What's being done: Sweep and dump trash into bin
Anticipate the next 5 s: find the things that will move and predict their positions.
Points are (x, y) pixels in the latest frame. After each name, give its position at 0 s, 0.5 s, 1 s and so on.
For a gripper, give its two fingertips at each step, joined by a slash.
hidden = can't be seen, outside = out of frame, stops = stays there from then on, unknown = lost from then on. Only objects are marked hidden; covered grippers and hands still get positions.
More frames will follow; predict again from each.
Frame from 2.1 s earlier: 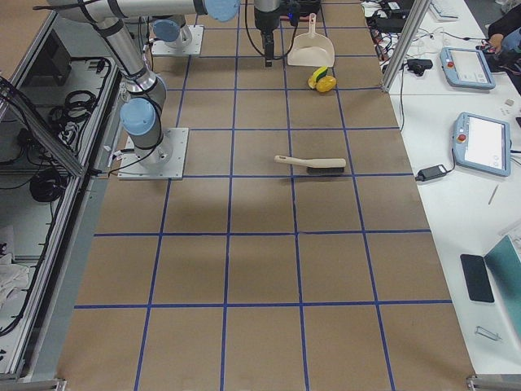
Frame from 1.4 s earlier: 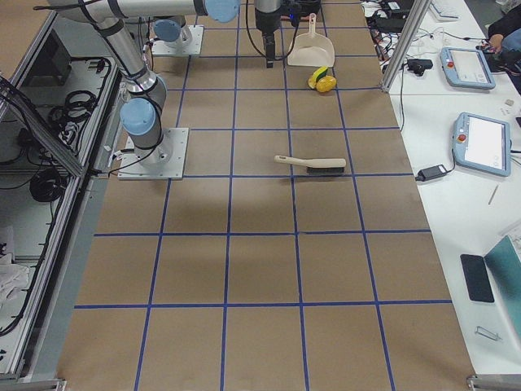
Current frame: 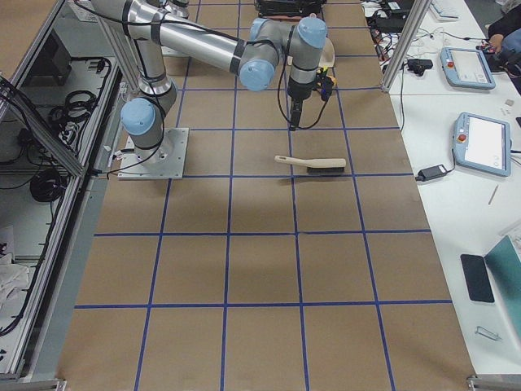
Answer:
cream hand brush with black bristles: (314, 165) (314, 165) (314, 165) (314, 165) (314, 165) (314, 165) (314, 165) (318, 161) (322, 158) (327, 154) (326, 140)
robot's left gripper: (318, 14)/(303, 18) (321, 18)/(305, 20) (319, 22)/(304, 23) (319, 24)/(305, 25) stops
robot's right gripper: (293, 113)/(292, 131) (295, 136)/(294, 154) (291, 147)/(291, 165) (288, 152)/(289, 170) (286, 155)/(287, 170) (285, 157)/(286, 171) (286, 158)/(287, 170) (286, 160)/(286, 169) (289, 159)/(289, 165) (297, 155)/(297, 160) (301, 136)/(301, 141)

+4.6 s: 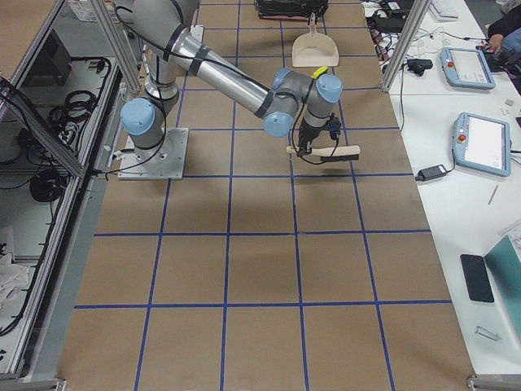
cream hand brush with black bristles: (328, 153) (325, 136) (322, 119) (319, 102) (319, 92) (317, 84) (315, 77) (313, 69) (311, 61) (311, 60) (314, 66)
yellow-green sponge: (319, 74) hidden hidden hidden (319, 74) (318, 70) (317, 64) (315, 59) (314, 51) stops
orange-yellow oval toy food: hidden hidden hidden (326, 84) (326, 83) (326, 77) (325, 70) (325, 64) (324, 56) stops
small yellowish toy food: hidden hidden hidden (313, 83) (313, 82) (312, 77) (311, 71) (310, 65) (309, 57) stops
robot's right gripper: (299, 152)/(299, 157) (300, 129)/(301, 134) (296, 108)/(296, 113) (294, 97)/(294, 101) (294, 88)/(295, 92) (292, 83)/(292, 87) (288, 74)/(288, 78) (286, 66)/(286, 70) (286, 57)/(286, 61) (285, 50)/(285, 54) (289, 54)/(288, 58)

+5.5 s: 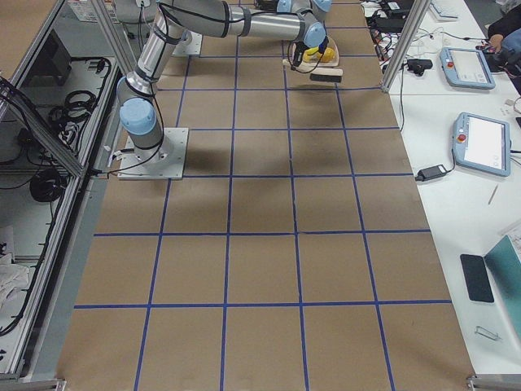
cream hand brush with black bristles: (317, 72) (324, 93) (324, 117) (324, 134) (323, 146) (322, 158) (320, 162) stops
beige dustpan: (315, 47) (316, 47) (316, 43) (317, 36) (317, 25) (317, 14) hidden hidden hidden hidden hidden
yellow-green sponge: (313, 50) hidden hidden (316, 38) (315, 26) (315, 14) hidden hidden hidden hidden hidden
orange-yellow oval toy food: (326, 55) (327, 55) hidden hidden hidden (326, 14) hidden hidden hidden hidden hidden
small yellowish toy food: (308, 58) hidden hidden hidden hidden (308, 20) hidden hidden hidden hidden hidden
robot's left gripper: (315, 26)/(310, 26) (316, 25)/(310, 25) (316, 23)/(310, 23) (317, 17)/(311, 18) (315, 8)/(309, 9) outside outside outside outside outside outside
robot's right gripper: (293, 67)/(292, 70) (298, 88)/(298, 92) (297, 115)/(298, 120) (295, 141)/(295, 146) (294, 156)/(295, 161) (293, 160)/(294, 165) (292, 160)/(293, 165) (292, 158)/(293, 167) (298, 148)/(299, 166) (302, 127)/(304, 145) (299, 116)/(301, 134)

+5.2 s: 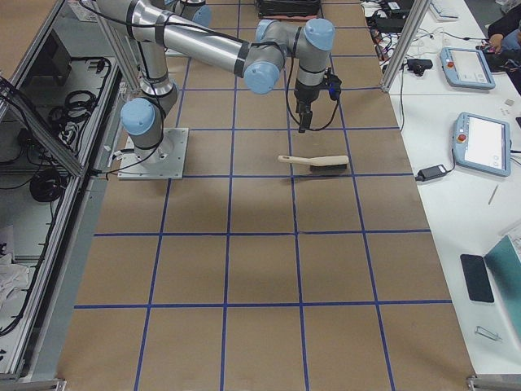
robot's right gripper: (299, 114)/(301, 132) (300, 92)/(302, 108) (300, 77)/(300, 94) (297, 72)/(298, 89) (287, 56)/(289, 72) (283, 50)/(286, 67) (283, 55)/(286, 70) (280, 53)/(283, 69) (275, 53)/(278, 69) stops

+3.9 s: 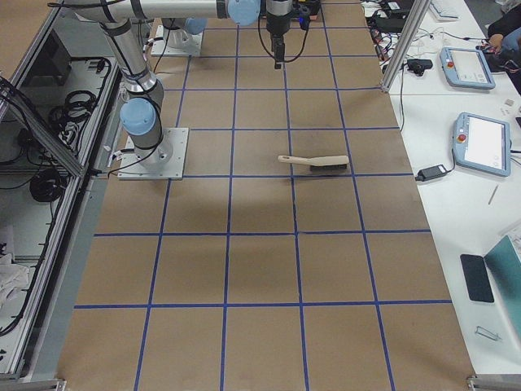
beige dustpan: hidden hidden hidden hidden hidden hidden (308, 28) (308, 34) (309, 41) (309, 44) (309, 45)
robot's left gripper: outside outside outside outside outside outside (310, 5)/(304, 5) (313, 12)/(307, 12) (315, 17)/(309, 17) (315, 22)/(309, 22) (315, 25)/(305, 24)

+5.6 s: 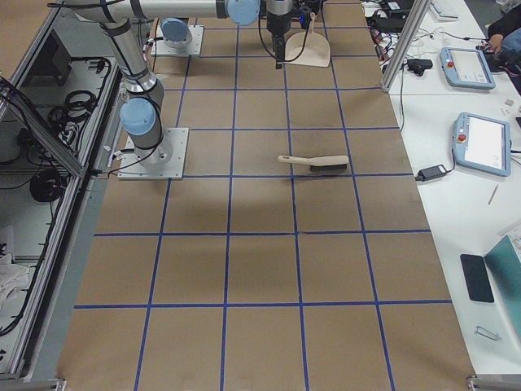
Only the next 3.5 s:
robot's left gripper: (321, 9)/(306, 10) outside outside outside outside stops

